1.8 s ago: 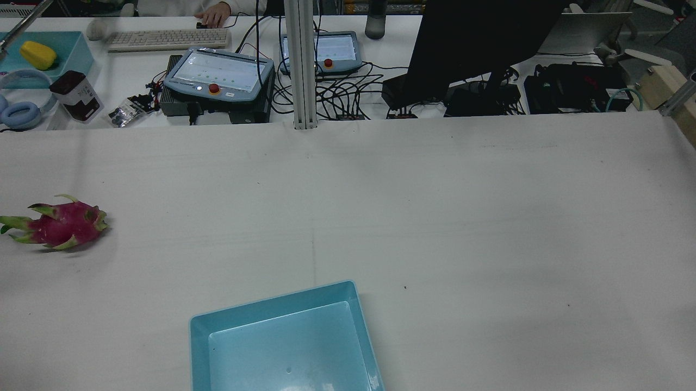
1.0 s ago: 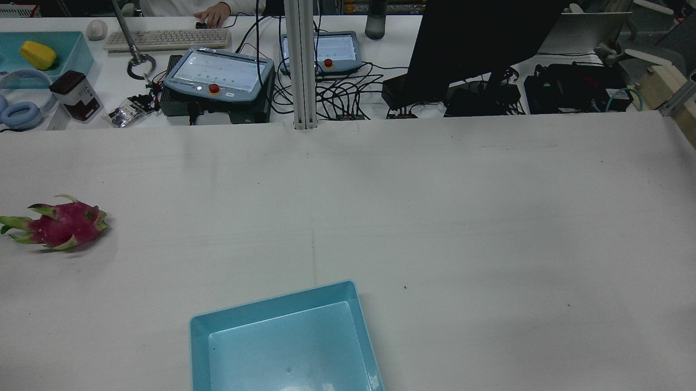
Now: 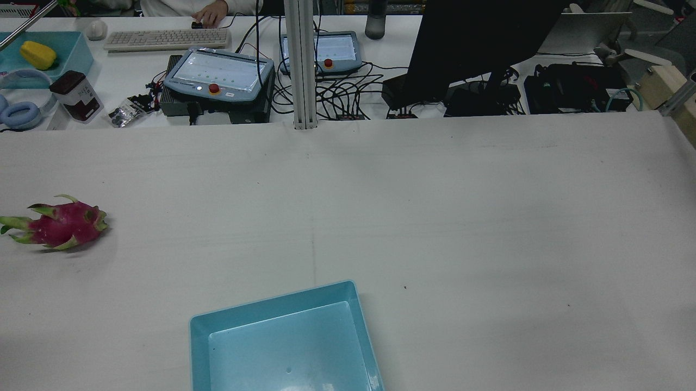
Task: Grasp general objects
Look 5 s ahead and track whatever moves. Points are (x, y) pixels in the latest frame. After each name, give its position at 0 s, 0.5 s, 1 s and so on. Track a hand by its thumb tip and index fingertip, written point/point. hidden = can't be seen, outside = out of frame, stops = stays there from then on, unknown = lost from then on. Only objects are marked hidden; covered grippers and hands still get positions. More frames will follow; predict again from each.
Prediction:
white five-fingered robot hand: outside outside outside outside (45, 234)/(94, 128) (57, 249)/(93, 143) (79, 272)/(90, 168) (90, 285)/(82, 183) (96, 277)/(80, 175) (102, 268)/(77, 166) (113, 258)/(95, 177)
human hand on the left: outside outside (140, 5)/(136, 11) (142, 9)/(139, 16) (144, 12)/(143, 21) stops

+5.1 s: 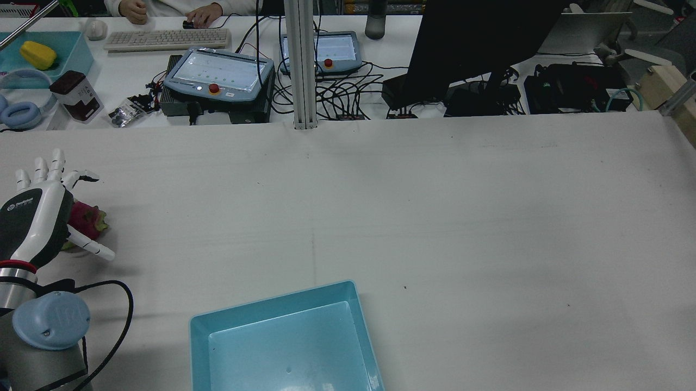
white five-fingered robot hand: (113, 257)/(98, 179) (116, 236)/(95, 141) (142, 219)/(115, 120) (169, 203)/(136, 100) (176, 175)/(164, 83) (175, 158)/(183, 69) (139, 182)/(161, 65) (108, 190)/(125, 73) (77, 198)/(88, 79) (45, 215)/(84, 101) (67, 237)/(107, 133)

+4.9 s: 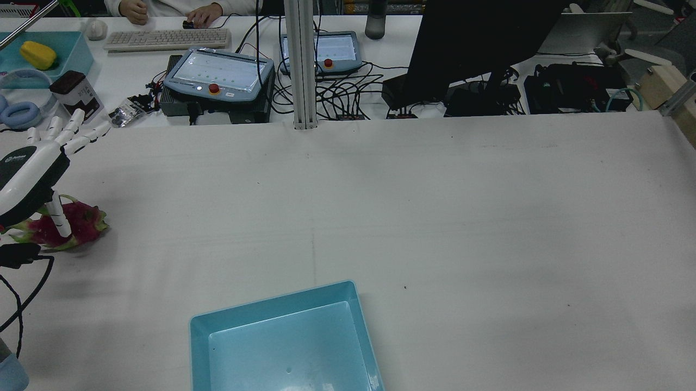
white five-fingered robot hand: (66, 235)/(109, 125) (70, 256)/(99, 183) (81, 265)/(87, 199) (82, 261)/(97, 185) (77, 265)/(97, 175) (75, 267)/(96, 169) (75, 267)/(91, 185) (72, 268)/(86, 206) stops

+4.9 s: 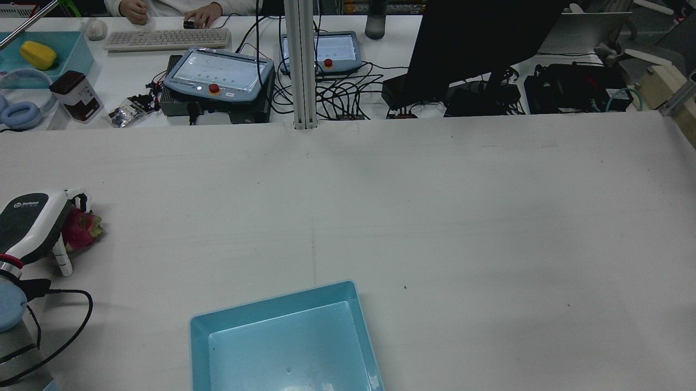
pink dragon fruit: (61, 229) (58, 208) (69, 173) (84, 133) (106, 107) (160, 142) (221, 192) (264, 217) (292, 263) (305, 306) (316, 348)
white five-fingered robot hand: (67, 274)/(84, 212) (76, 254)/(79, 188) (81, 220)/(86, 148) (84, 181)/(97, 102) (93, 158)/(117, 72) (129, 203)/(169, 104) (181, 260)/(233, 155) (228, 289)/(277, 180) (254, 337)/(307, 227) (261, 346)/(314, 235) (267, 351)/(318, 239)

